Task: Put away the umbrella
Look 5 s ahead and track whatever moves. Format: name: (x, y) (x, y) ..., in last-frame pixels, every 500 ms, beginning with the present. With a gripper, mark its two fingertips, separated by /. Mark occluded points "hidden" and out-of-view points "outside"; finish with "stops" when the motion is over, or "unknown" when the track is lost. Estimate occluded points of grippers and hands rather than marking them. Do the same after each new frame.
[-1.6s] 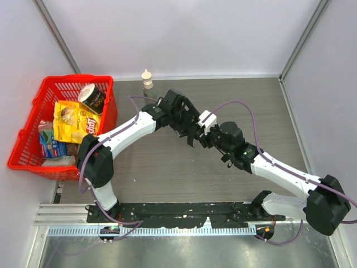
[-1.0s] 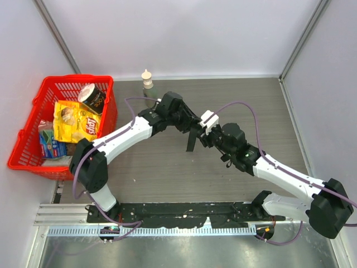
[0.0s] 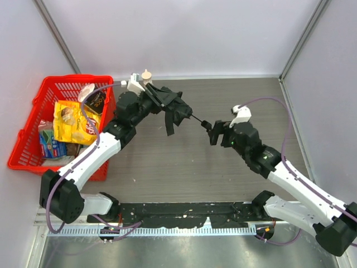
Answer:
black folding umbrella: (178, 109) (181, 106) (184, 104) (184, 103) (184, 103) (185, 107) (184, 120) (178, 138) (181, 150) (182, 155) (182, 159)
robot's left gripper: (172, 97)/(176, 94) (176, 87)/(176, 87) (181, 89)/(180, 89) (181, 85)/(179, 87) (181, 86)/(180, 87) (182, 89)/(180, 90) (182, 111)/(184, 107) (173, 131)/(178, 127) (175, 148)/(181, 144) (176, 150)/(181, 145) (173, 159)/(179, 155)
robot's right gripper: (210, 132)/(228, 131) (217, 112)/(227, 121) (188, 126)/(187, 141) (180, 130)/(178, 145) (175, 132)/(173, 143) (173, 132)/(172, 133) (199, 109)/(199, 109) (186, 123)/(186, 123) (178, 145)/(178, 145) (180, 145)/(180, 145) (177, 157)/(177, 157)

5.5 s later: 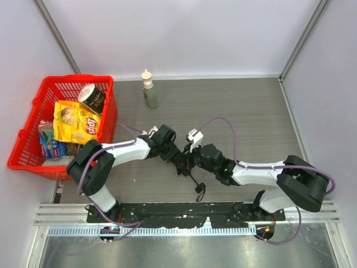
black folding umbrella: (181, 161) (180, 160) (180, 159) (181, 157) (181, 161) (180, 165) (184, 160) (184, 158) (187, 159) (196, 158) (202, 158)
robot's left gripper: (173, 157)/(178, 153) (173, 156)/(178, 151) (174, 153)/(179, 148) (174, 153)/(179, 148) (175, 154)/(180, 149) (177, 156)/(182, 152) (184, 151)/(189, 147) (183, 148)/(188, 144) (180, 148)/(192, 141) (148, 139)/(163, 132) (149, 142)/(165, 136)
robot's right gripper: (177, 155)/(177, 155) (172, 156)/(172, 155) (166, 163)/(168, 162) (172, 160)/(175, 157) (175, 146)/(183, 141) (182, 161)/(192, 155) (178, 162)/(189, 156) (178, 157)/(184, 154) (179, 158)/(184, 155) (197, 156)/(205, 154) (201, 156)/(209, 154)

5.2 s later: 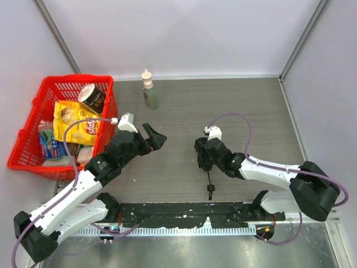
black folding umbrella: (205, 158) (195, 154) (191, 151) (184, 143) (179, 144) (179, 154) (182, 160) (186, 165) (188, 168) (187, 166) (192, 151)
robot's left gripper: (149, 142)/(165, 136) (175, 139)/(186, 136) (188, 137)/(193, 135) (183, 131)/(188, 130) (181, 120)/(188, 123) (179, 143)/(186, 146) (186, 145)/(191, 148) (194, 149)/(193, 155) (196, 153)/(193, 159) (196, 150)/(193, 158) (171, 127)/(180, 135)
robot's right gripper: (201, 155)/(210, 153) (188, 151)/(195, 146) (185, 152)/(190, 146) (188, 142)/(200, 133) (212, 136)/(228, 133) (213, 142)/(229, 139) (199, 159)/(212, 153) (189, 176)/(191, 164) (188, 178)/(186, 167) (185, 176)/(183, 169) (184, 164)/(186, 159)

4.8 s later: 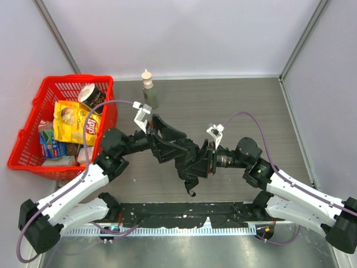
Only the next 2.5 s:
black folding umbrella: (188, 162) (202, 125) (205, 96) (203, 98) stops
robot's left gripper: (185, 135)/(187, 149) (149, 130)/(164, 131) (159, 137)/(172, 140) (161, 140)/(173, 143) (160, 141)/(172, 143) (150, 135)/(163, 138)
robot's right gripper: (183, 170)/(184, 164) (197, 129)/(203, 129) (200, 99)/(205, 100) (198, 101)/(205, 103) (202, 96)/(215, 97) (220, 115)/(238, 115)

